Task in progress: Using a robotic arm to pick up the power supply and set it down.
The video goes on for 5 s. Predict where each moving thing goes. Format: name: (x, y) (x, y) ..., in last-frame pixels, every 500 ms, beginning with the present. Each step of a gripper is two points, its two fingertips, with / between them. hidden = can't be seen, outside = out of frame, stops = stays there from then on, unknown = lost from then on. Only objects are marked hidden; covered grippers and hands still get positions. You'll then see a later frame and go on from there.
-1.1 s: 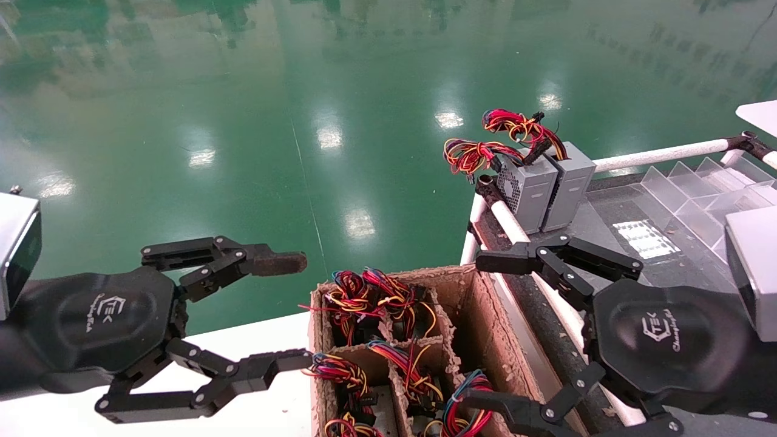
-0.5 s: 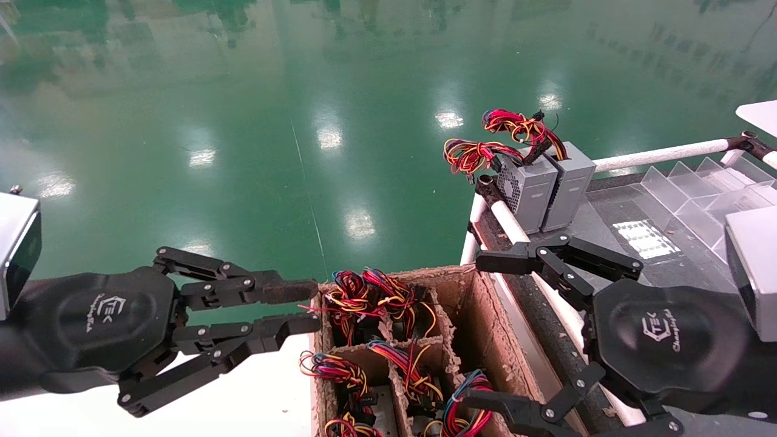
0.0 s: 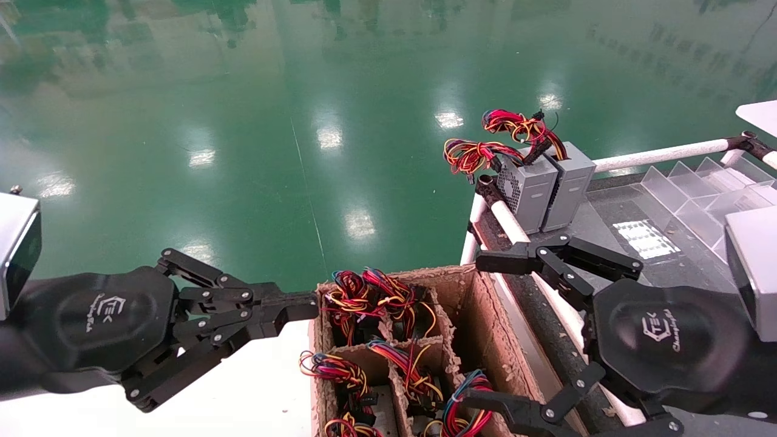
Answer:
gray power supply with colored wires: hidden hidden hidden hidden hidden hidden hidden hidden hidden (461, 289) (601, 223)
robot's left gripper: (305, 267)/(305, 258) (304, 271)/(304, 254) (300, 293)/(299, 236) (286, 320)/(287, 217) (278, 330)/(281, 211) stops
robot's right gripper: (472, 400)/(476, 294) (479, 417)/(484, 323) outside/(489, 420) outside outside outside outside outside (472, 390)/(472, 383) (511, 268)/(512, 261) (639, 146)/(643, 141)

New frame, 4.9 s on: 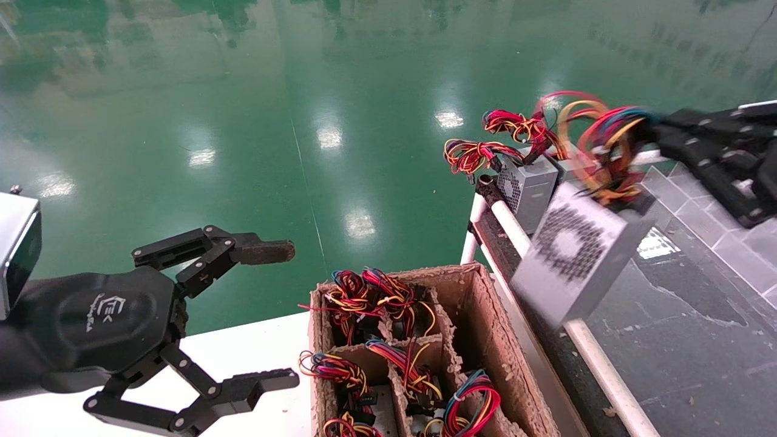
gray power supply with colored wires: (585, 228) (701, 192) (672, 193) (639, 182) (610, 168) (599, 164) (591, 167) (590, 170) stops
robot's right gripper: (618, 157)/(621, 152) (740, 121)/(744, 117) (714, 142)/(717, 139) (659, 134)/(662, 131) (619, 119)/(622, 116) (597, 114)/(600, 111) (585, 116)/(588, 113) (589, 117)/(594, 113) (588, 128)/(603, 113) (597, 109)/(632, 81) (583, 88)/(627, 53)

